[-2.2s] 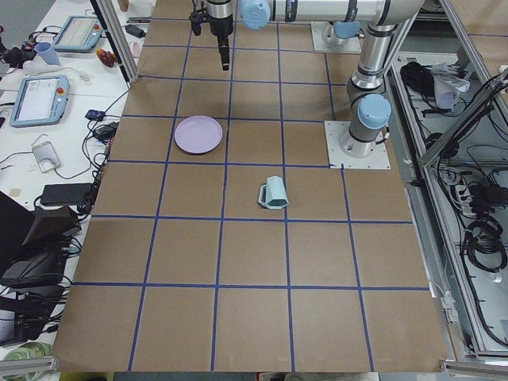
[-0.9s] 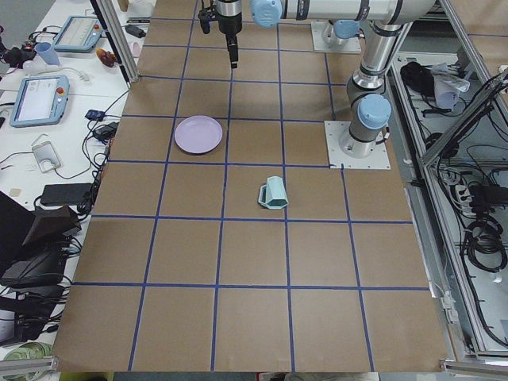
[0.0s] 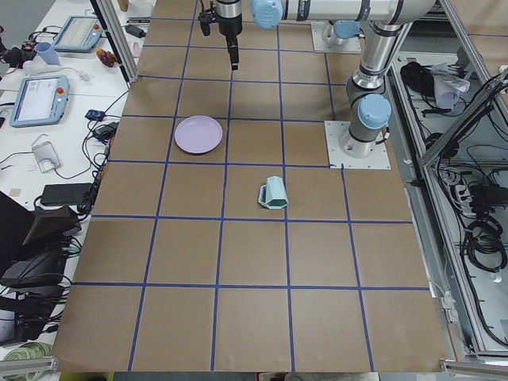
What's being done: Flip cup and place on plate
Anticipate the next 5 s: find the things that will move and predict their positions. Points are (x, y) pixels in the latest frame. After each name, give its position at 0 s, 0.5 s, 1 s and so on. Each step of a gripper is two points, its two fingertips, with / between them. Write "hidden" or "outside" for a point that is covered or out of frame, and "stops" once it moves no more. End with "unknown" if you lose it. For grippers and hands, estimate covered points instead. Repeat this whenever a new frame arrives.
robot's left gripper: (235, 71)/(232, 56) (232, 86)/(226, 69) (234, 107)/(227, 89) (241, 141)/(234, 120) (250, 173)/(245, 148) (262, 195)/(255, 170) (269, 204)/(263, 181) (273, 210)/(267, 187) (276, 208)/(270, 186) (279, 204)/(272, 182) (276, 200)/(270, 179)

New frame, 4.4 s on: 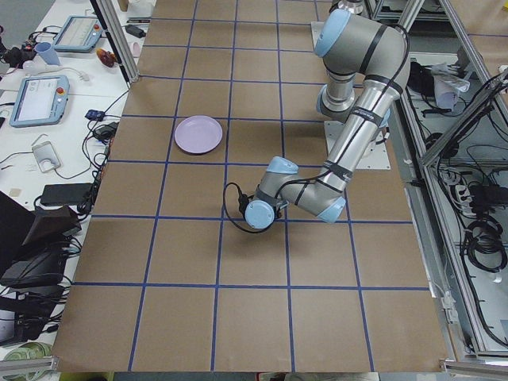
mint green faceted cup: hidden hidden hidden (268, 199) (251, 188) (234, 177) (217, 164) (202, 139) (193, 125) stops
robot's left gripper: (278, 205)/(272, 183) (277, 201)/(270, 180) (274, 194)/(271, 183) (269, 191)/(268, 186) (257, 188)/(256, 186) (242, 178)/(242, 175) (217, 156)/(216, 153) (199, 129)/(199, 127) (195, 116)/(195, 114) stops

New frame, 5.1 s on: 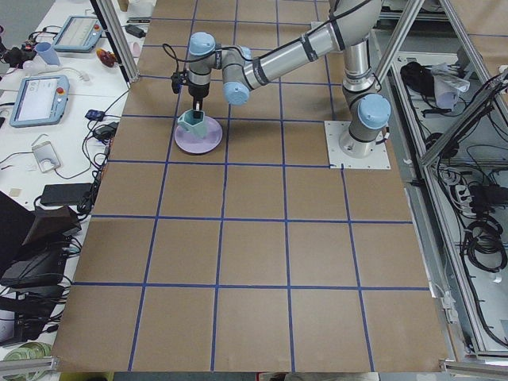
robot's left gripper: (196, 119)/(197, 118) (196, 122)/(196, 120) (196, 123)/(196, 121) (197, 125)/(197, 118) (196, 116)/(197, 101) (195, 98)/(197, 83) (206, 84)/(207, 69) (219, 78)/(220, 62) (227, 78)/(228, 62) stops

